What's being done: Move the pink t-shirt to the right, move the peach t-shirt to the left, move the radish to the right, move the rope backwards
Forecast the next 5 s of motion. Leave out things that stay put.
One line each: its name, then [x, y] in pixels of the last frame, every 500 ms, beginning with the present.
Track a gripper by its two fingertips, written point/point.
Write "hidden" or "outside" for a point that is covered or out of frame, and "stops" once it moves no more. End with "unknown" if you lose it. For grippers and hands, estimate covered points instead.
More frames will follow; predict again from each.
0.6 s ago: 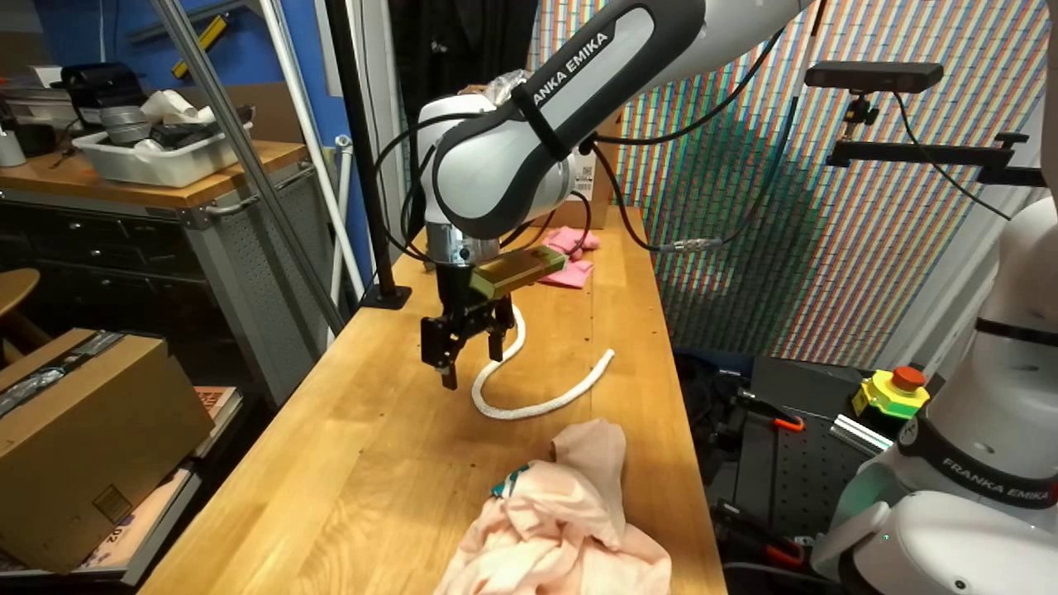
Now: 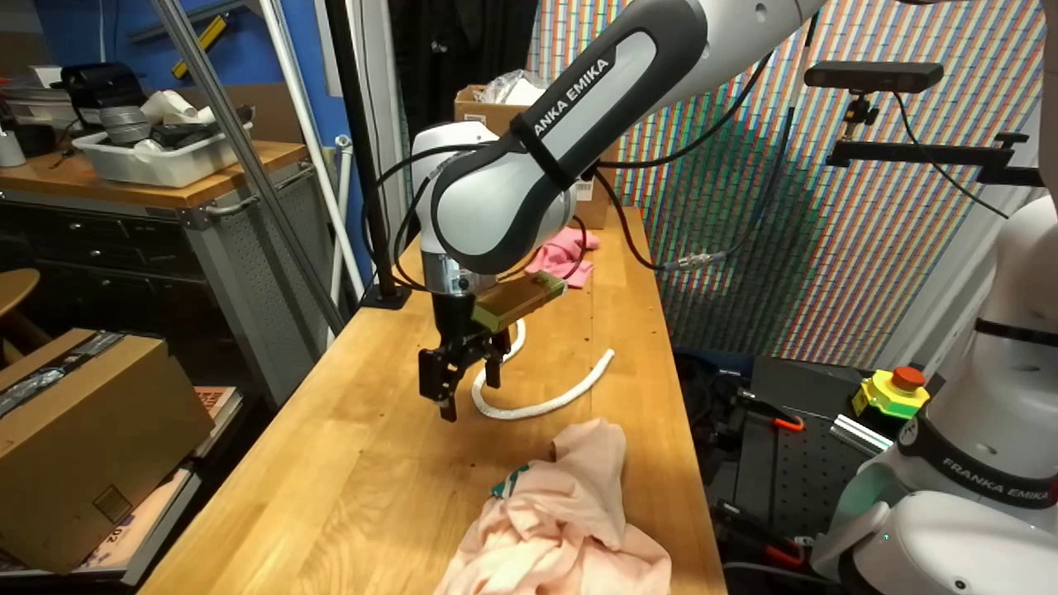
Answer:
white rope: [522, 365] [522, 365] [522, 365] [522, 365] [522, 365] [522, 365] [522, 365] [522, 365] [517, 367] [497, 359] [477, 351]
gripper: [493, 385]/[453, 416] [488, 399]/[449, 433] [488, 396]/[451, 430] [483, 392]/[444, 423] [493, 391]/[456, 422] [492, 391]/[455, 421] [493, 389]/[457, 419] [493, 389]/[457, 419] [485, 397]/[451, 429] [456, 381]/[422, 413] [431, 341]/[399, 373]

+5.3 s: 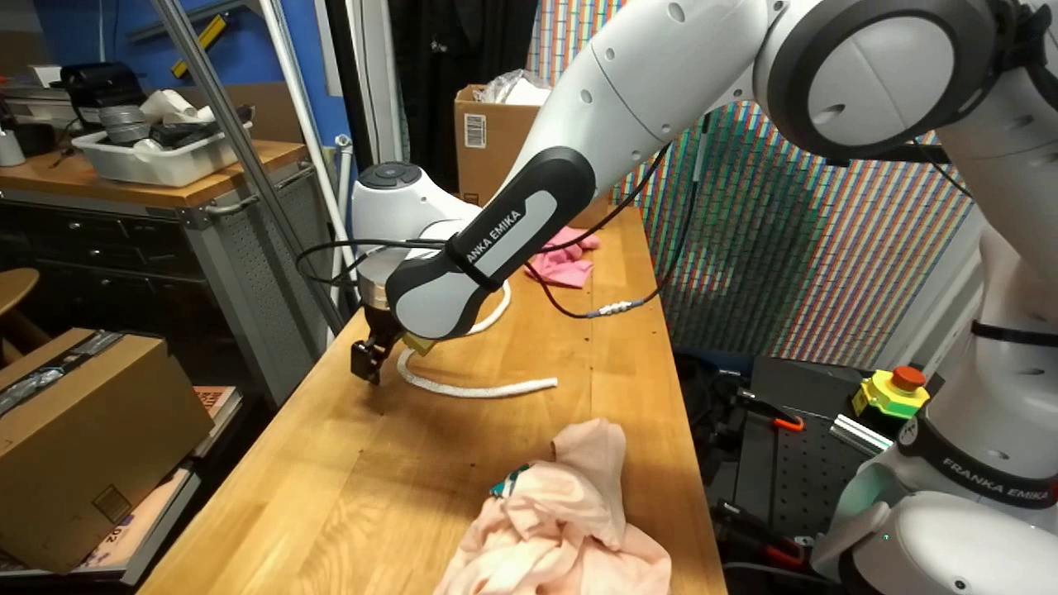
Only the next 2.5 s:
white rope: [469, 350] [461, 354] [452, 358] stops
gripper: [409, 345]/[376, 379] [383, 360]/[348, 398] [382, 338]/[351, 379] [391, 284]/[357, 329] [440, 269]/[412, 315] [553, 267]/[546, 316]

